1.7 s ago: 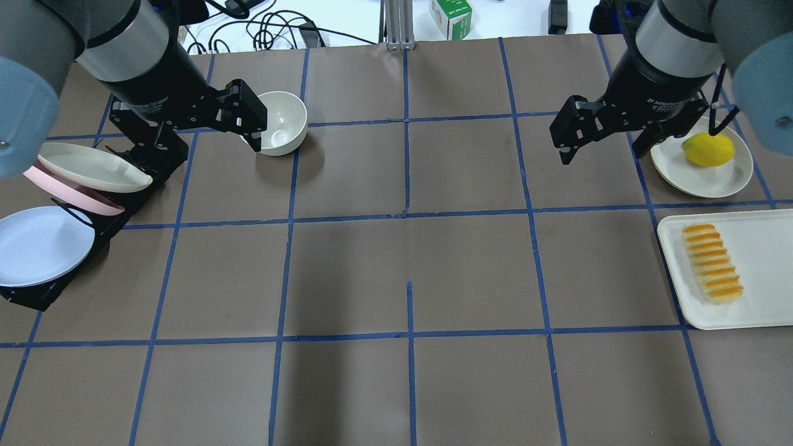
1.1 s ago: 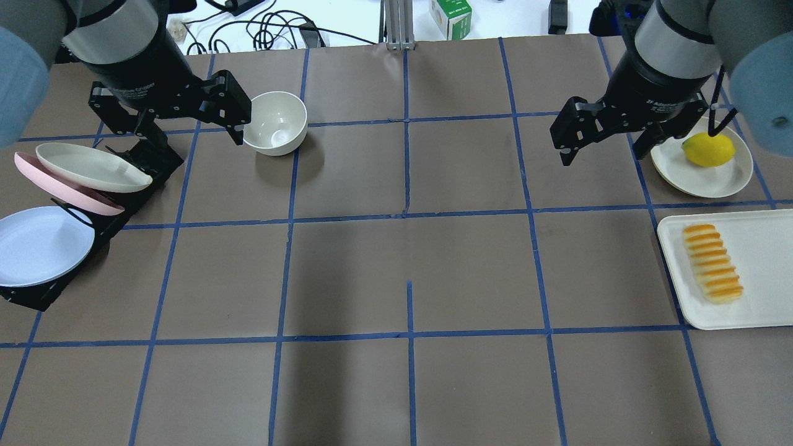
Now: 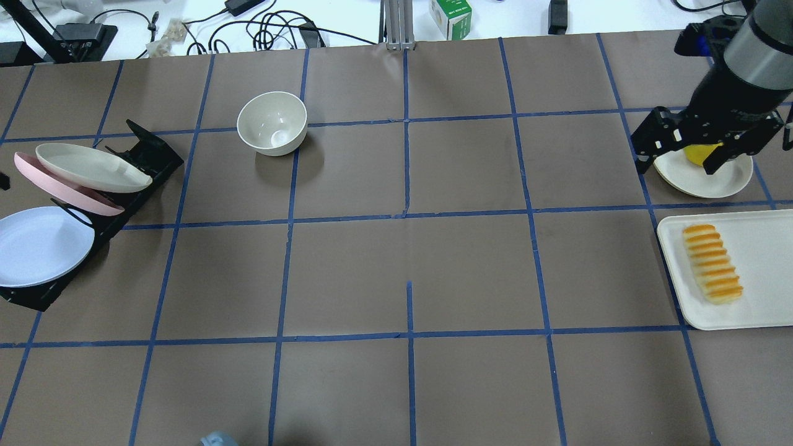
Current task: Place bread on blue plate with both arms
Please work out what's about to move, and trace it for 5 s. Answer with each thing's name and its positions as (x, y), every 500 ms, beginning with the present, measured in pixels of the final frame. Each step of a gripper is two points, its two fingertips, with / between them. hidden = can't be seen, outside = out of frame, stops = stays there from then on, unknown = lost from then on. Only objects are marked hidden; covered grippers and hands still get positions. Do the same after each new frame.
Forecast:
blue plate: (38, 245) (38, 245) (38, 245) (38, 245) (38, 245) (38, 245) (37, 245) (30, 245) (45, 242) (86, 235) (127, 227)
striped yellow bread: (712, 263) (712, 263) (712, 263) (712, 263) (712, 263) (712, 263) (714, 261) (729, 252) (728, 235) (709, 209) (689, 183)
robot's left gripper: outside/(13, 181) outside outside outside outside outside outside outside outside outside (54, 245)/(54, 245)
robot's right gripper: (638, 168)/(701, 169) (689, 203)/(747, 204) (704, 230)/(757, 230) (702, 242)/(753, 242) (693, 252)/(742, 253) (690, 261)/(738, 262) (699, 266)/(722, 266) (722, 255)/(732, 255) (741, 230)/(749, 230) (718, 192)/(726, 193) (683, 181)/(691, 182)

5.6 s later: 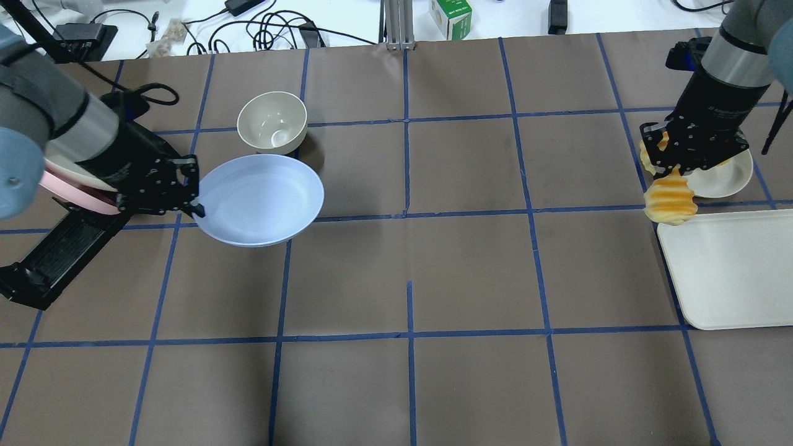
blue plate: (258, 199) (370, 207) (402, 228) (413, 248) stops
striped yellow bread: (665, 182) (600, 187) (548, 188) (497, 190) (462, 199) (419, 223) (419, 230) (420, 237) (421, 243) stops
robot's left gripper: (240, 209)/(240, 209) (324, 227)/(324, 227) (360, 246)/(360, 246) (367, 264)/(367, 264) (329, 246)/(357, 230) (251, 204)/(302, 193) (200, 161)/(259, 159) (181, 154)/(245, 156) (178, 158)/(242, 160) (178, 149)/(242, 150) (178, 151)/(242, 152)
robot's right gripper: (645, 183)/(653, 184) (596, 187)/(604, 188) (542, 184)/(550, 186) (495, 187)/(502, 188) (458, 193)/(465, 193) (418, 216)/(424, 216) (410, 243)/(416, 243) (400, 241)/(420, 241) (386, 231)/(431, 232) (407, 198)/(457, 201) (478, 164)/(534, 166)

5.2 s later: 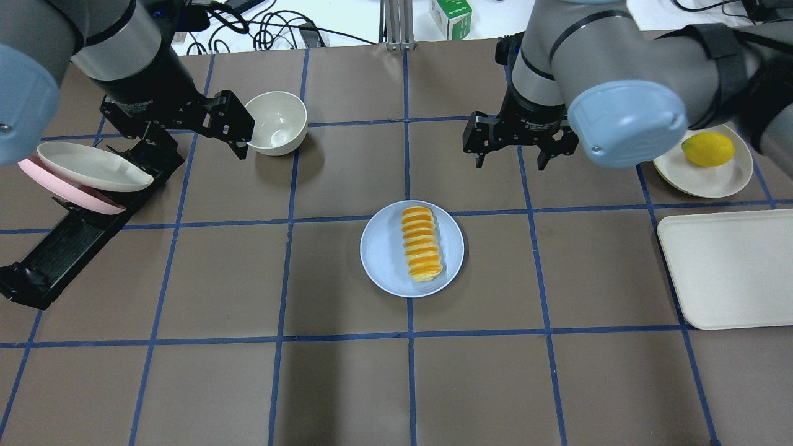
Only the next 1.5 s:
robot's right gripper: (491, 164)/(550, 167) (517, 166)/(580, 170) (537, 170)/(603, 174) (566, 173)/(634, 177)

